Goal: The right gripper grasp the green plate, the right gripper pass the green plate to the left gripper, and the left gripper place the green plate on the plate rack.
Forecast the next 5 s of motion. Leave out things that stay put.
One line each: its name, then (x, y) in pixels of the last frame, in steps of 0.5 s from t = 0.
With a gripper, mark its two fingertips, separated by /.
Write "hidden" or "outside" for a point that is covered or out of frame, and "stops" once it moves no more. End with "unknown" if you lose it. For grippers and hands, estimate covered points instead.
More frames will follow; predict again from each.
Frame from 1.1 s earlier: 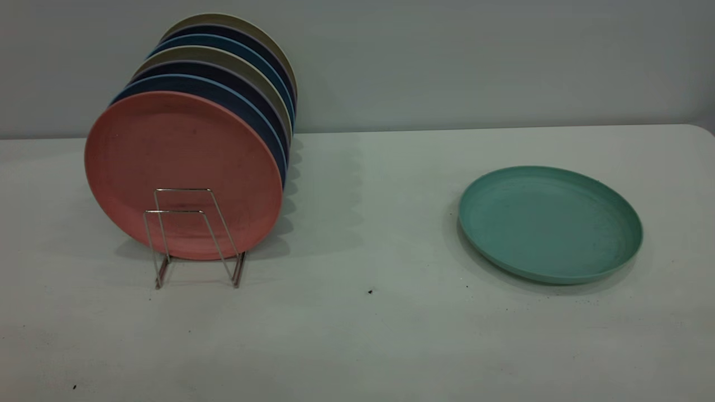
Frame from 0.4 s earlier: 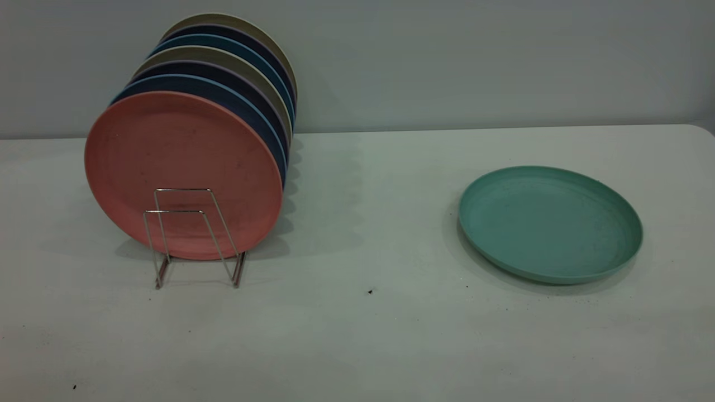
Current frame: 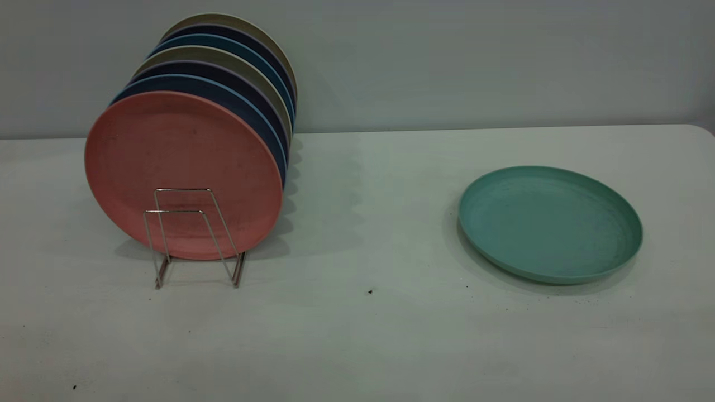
green plate: (550, 224) (550, 224) (550, 224) (550, 224) (550, 224) (550, 224) (550, 224) (540, 225) (491, 222) (425, 210) (383, 196)
robot's left gripper: outside outside outside outside outside/(25, 60) (225, 136)/(268, 134) (269, 163)/(311, 163) (269, 164)/(311, 164) (289, 168)/(333, 158) (318, 191)/(356, 176) (339, 188)/(346, 185)
robot's right gripper: outside outside outside outside (648, 164)/(703, 172) (621, 194)/(666, 212) (622, 232)/(658, 254) (599, 239)/(616, 253) (569, 233)/(570, 234) (492, 211)/(492, 211) (471, 205)/(476, 210)

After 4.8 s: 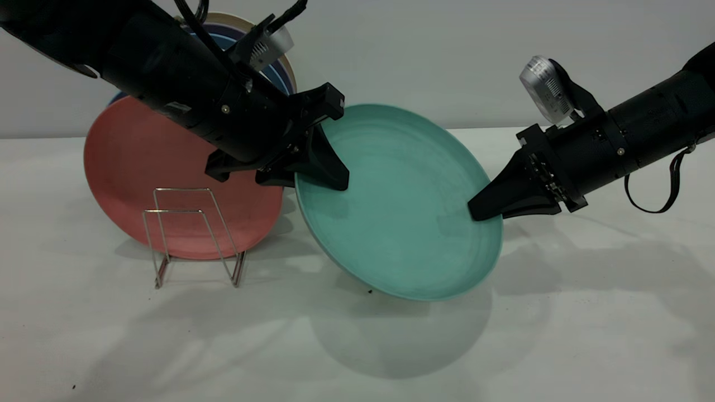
green plate: (399, 202) (353, 183) (193, 103) (114, 82) (121, 98) (130, 125) (144, 159) (165, 194) (172, 197) stops
robot's left gripper: (338, 188)/(345, 185) (305, 157)/(312, 155) (154, 26)/(157, 33) outside/(94, 6) (113, 28)/(111, 38) (123, 56)/(121, 66) (132, 84)/(130, 94) (137, 80)/(131, 111) outside outside outside
robot's right gripper: (474, 211)/(475, 212) (493, 81)/(509, 104) outside outside outside outside outside outside outside outside outside

